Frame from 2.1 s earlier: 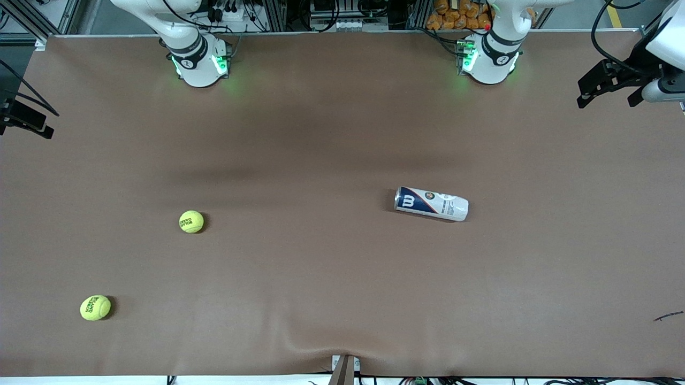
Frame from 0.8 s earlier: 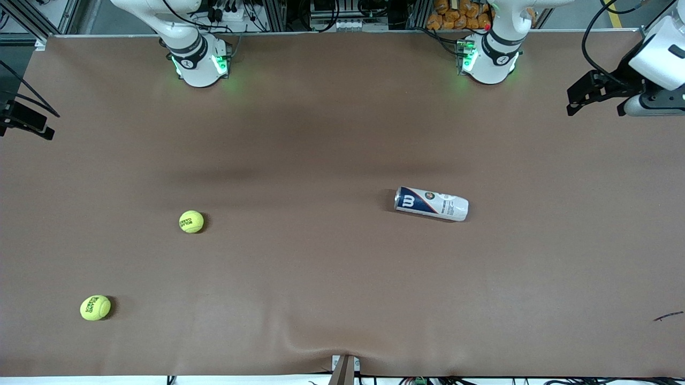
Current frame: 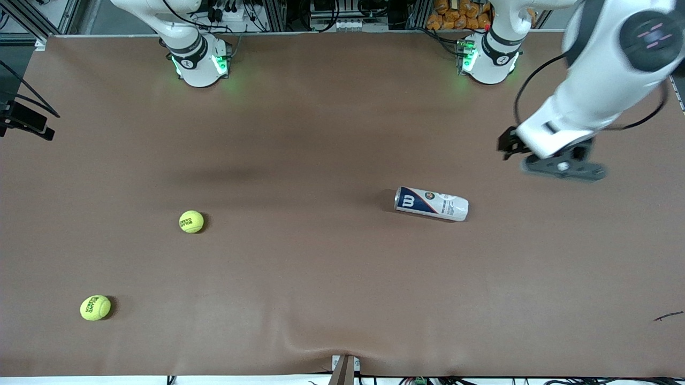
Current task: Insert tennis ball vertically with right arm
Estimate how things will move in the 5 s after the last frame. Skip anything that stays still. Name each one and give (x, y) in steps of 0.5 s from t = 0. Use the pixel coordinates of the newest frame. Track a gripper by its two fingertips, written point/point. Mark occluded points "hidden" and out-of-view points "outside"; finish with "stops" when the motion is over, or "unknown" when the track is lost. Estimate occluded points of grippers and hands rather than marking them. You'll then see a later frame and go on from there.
robot's left gripper: (507, 157)/(550, 163) (455, 183)/(492, 194) (423, 193)/(455, 208) (406, 197)/(432, 216) (430, 200)/(445, 228) (440, 192)/(444, 222) (439, 183)/(440, 212) (445, 189)/(444, 217) (442, 190)/(440, 217) stops
robot's right gripper: (7, 133)/(51, 136) (10, 140)/(54, 143) (9, 141)/(53, 145) (10, 143)/(54, 146) (10, 143)/(54, 146) (10, 143)/(54, 146) (11, 144)/(55, 147) (12, 145)/(56, 148) (15, 149)/(59, 152) (15, 149)/(59, 152) (75, 187)/(114, 186)

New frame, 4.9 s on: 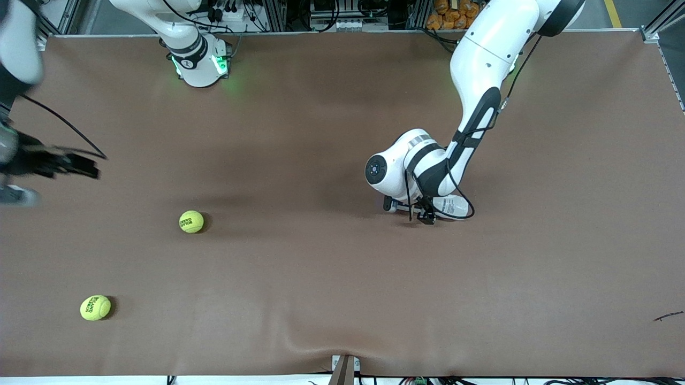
white and blue tennis ball can: (431, 203) (431, 203) (420, 204) (377, 210) (331, 215) (304, 212) (292, 210) (296, 208) (301, 215) stops
yellow tennis ball: (192, 221) (192, 221) (192, 221) (192, 221) (192, 221) (192, 221) (190, 222) (181, 224) (196, 219) (245, 216) (278, 205)
robot's left gripper: (440, 189)/(437, 216) (440, 193)/(438, 216) (431, 196)/(431, 216) (386, 199)/(388, 219) (332, 211)/(339, 228) (303, 213)/(313, 229) (284, 210)/(296, 227) (285, 206)/(298, 225) (293, 210)/(307, 232) stops
robot's right gripper: (57, 175)/(98, 175) (102, 206)/(138, 204) (137, 226)/(171, 223) (153, 233)/(185, 227) (169, 230)/(199, 223) (172, 229)/(200, 222) (174, 230)/(200, 223) (172, 231)/(192, 228) (182, 223)/(205, 224) (239, 221)/(262, 223) (268, 210)/(291, 210)

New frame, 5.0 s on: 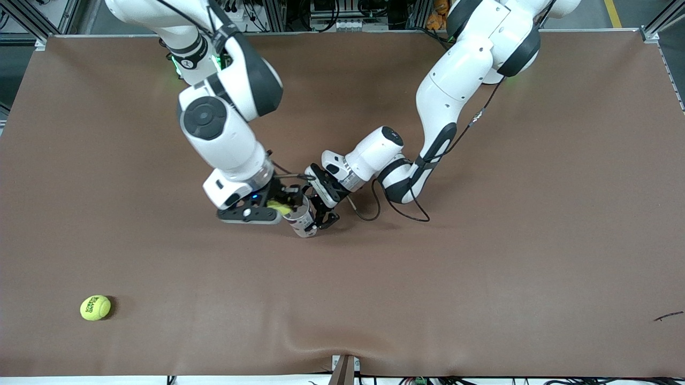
yellow tennis ball: (279, 204) (289, 207) (297, 210) (301, 218) stops
yellow tennis ball: (95, 308) (95, 308) (95, 308) (95, 308) (95, 308) (95, 308) (95, 308) (95, 308) (95, 309) (104, 312) (148, 286)
robot's right gripper: (270, 209)/(293, 209) (282, 206)/(305, 206) (278, 207)/(310, 206) (217, 219)/(250, 223) (122, 242)/(154, 240) (91, 281)/(125, 270) (75, 311)/(111, 297) (76, 316)/(111, 303) (78, 317)/(110, 305) (81, 327)/(108, 317) (130, 298)/(155, 290)

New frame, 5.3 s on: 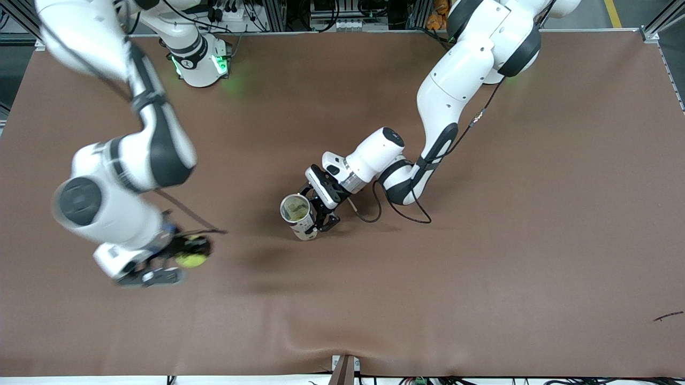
yellow tennis ball: (192, 253) (263, 220) (289, 208) (296, 208) (300, 213) stops
robot's left gripper: (292, 212)/(305, 233) (292, 212)/(305, 232) (292, 211)/(304, 231) (292, 210)/(305, 231) (293, 208)/(309, 233) (307, 207)/(322, 230) (332, 215)/(349, 237) (377, 246)/(401, 265) (398, 273)/(428, 288) (430, 250)/(467, 261) (517, 193)/(561, 196)
robot's right gripper: (184, 254)/(209, 253) (264, 213)/(287, 219) (283, 200)/(305, 208) (275, 197)/(306, 209) (216, 218)/(247, 228) (131, 202)/(166, 204) (45, 148)/(82, 150) (31, 137)/(72, 136) (9, 128)/(55, 127) (11, 130)/(57, 129) (14, 135)/(58, 133)

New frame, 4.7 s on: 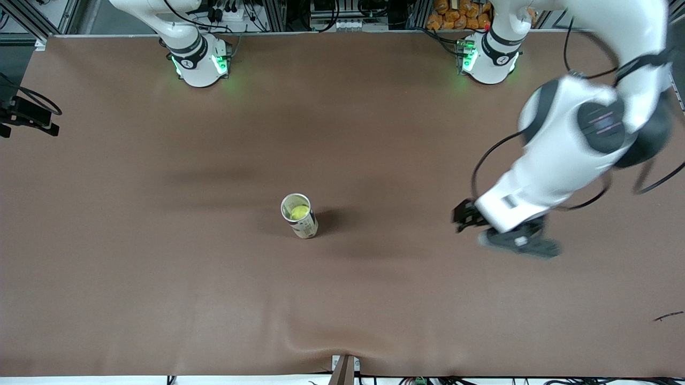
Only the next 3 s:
robot's left gripper: (463, 228)/(504, 236) (563, 156)/(609, 156) (593, 122)/(639, 118) (607, 130)/(654, 124) (589, 144)/(636, 140) (598, 142)/(642, 138) (604, 139)/(650, 137)

